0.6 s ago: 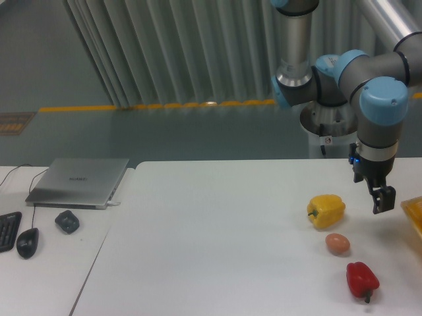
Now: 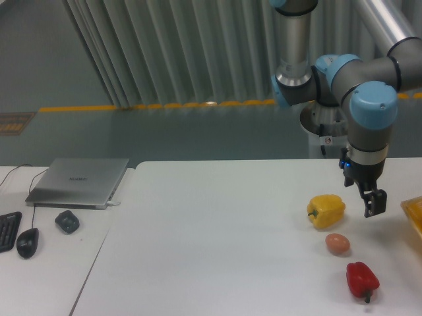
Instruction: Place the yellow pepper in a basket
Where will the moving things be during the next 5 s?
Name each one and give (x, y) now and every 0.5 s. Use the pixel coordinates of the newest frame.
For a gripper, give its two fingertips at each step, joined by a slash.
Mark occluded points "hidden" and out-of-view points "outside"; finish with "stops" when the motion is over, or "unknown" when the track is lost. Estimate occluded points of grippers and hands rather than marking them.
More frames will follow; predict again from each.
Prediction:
yellow bell pepper: (326, 211) (326, 211) (326, 211) (326, 211) (326, 211) (326, 211) (326, 211) (327, 211) (334, 207) (345, 199) (393, 198)
gripper: (368, 212)/(348, 185) (359, 216)/(337, 191) (339, 212)/(321, 188) (343, 208)/(325, 184) (342, 210)/(326, 185) (340, 216)/(324, 190) (335, 218)/(320, 192) (331, 219)/(318, 195) (329, 211)/(323, 200) (348, 197)/(342, 186) (401, 198)/(395, 186)

